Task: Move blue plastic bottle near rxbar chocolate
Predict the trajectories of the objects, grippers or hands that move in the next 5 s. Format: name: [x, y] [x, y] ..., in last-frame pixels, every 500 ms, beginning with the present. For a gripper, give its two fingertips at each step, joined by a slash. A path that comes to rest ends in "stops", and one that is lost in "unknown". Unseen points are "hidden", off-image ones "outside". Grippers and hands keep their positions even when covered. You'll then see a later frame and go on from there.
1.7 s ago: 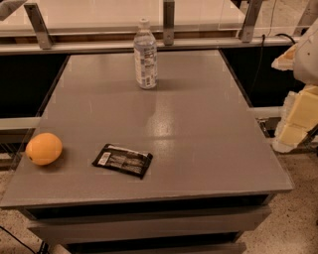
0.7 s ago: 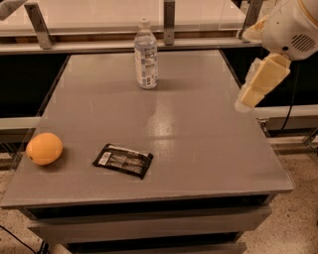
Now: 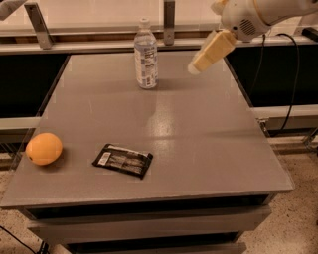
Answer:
robot gripper: [192, 70]/[212, 7] [191, 68]/[213, 5] [178, 66]/[200, 8] [161, 65]/[184, 12] [151, 63]/[173, 15] [147, 65]/[169, 19] [143, 66]/[165, 22] [133, 71]/[155, 31] [131, 69]/[151, 34] [133, 62]/[144, 43] [133, 59]/[144, 42]

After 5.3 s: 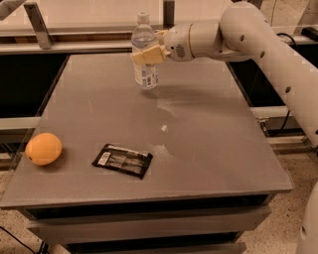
clear plastic water bottle: [145, 54] [137, 63] [128, 72] [119, 80] [111, 87] [105, 93] [106, 96] [109, 97] [111, 99] [119, 97] [123, 97]
robot gripper: [134, 58]/[144, 41] [126, 68]/[136, 47] [119, 79]/[128, 53] [111, 88]/[120, 59] [103, 97]/[112, 65] [98, 104]/[107, 69] [100, 107]/[109, 70] [102, 108]/[111, 72] [105, 109]/[113, 74] [115, 107]/[121, 72] [118, 106]/[124, 71]

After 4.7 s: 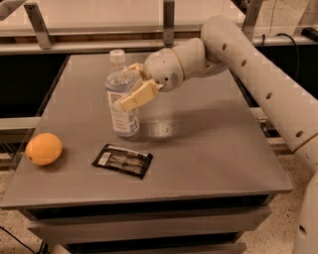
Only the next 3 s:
robot gripper: [118, 106]/[123, 71] [118, 107]/[124, 71] [119, 107]/[124, 71] [119, 107]/[124, 71] [127, 114]/[122, 67] [138, 118]/[124, 62] [144, 110]/[132, 56]

